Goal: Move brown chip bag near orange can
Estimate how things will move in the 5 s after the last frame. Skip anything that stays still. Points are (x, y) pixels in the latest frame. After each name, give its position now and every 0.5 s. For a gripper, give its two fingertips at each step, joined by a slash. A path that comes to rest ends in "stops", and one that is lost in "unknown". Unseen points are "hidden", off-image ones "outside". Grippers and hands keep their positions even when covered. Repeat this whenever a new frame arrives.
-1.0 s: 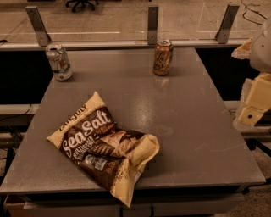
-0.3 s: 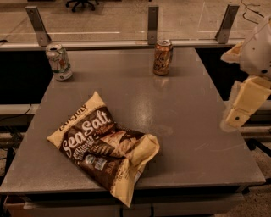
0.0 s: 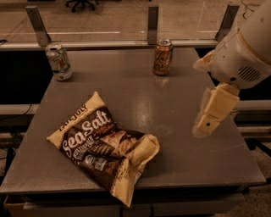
brown chip bag: (105, 146) (105, 146) (105, 146) (105, 146) (105, 146) (110, 140) (121, 135) (155, 108) (188, 85) (206, 79) (222, 77)
robot gripper: (198, 134)/(195, 66) (168, 145)/(166, 79) (147, 162)/(149, 97) (135, 165)/(140, 110) (125, 159)/(130, 128) (127, 147)/(129, 138) (141, 136)/(143, 128) (169, 107)/(170, 101) (200, 82)/(202, 76) (217, 76)/(218, 70) (233, 72)/(234, 67)

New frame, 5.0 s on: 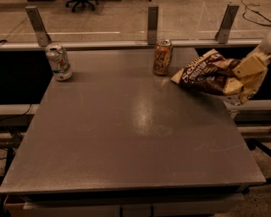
brown chip bag: (222, 77) (227, 71) (222, 66) (209, 64) (197, 65) (188, 67) (181, 70) (176, 75) (174, 76) stops
orange can: (163, 58) (163, 58) (163, 58) (159, 58) (150, 58) (143, 60) (136, 61) (133, 62) stops
robot gripper: (233, 72)/(234, 67) (237, 67)/(238, 62) (232, 62)/(233, 57) (220, 60)/(220, 55) (206, 61)/(207, 56) (198, 64)/(199, 58) (190, 67)/(191, 61) (182, 72)/(187, 63) (176, 81)/(187, 61) (197, 83)/(214, 47) (236, 82)/(242, 33)

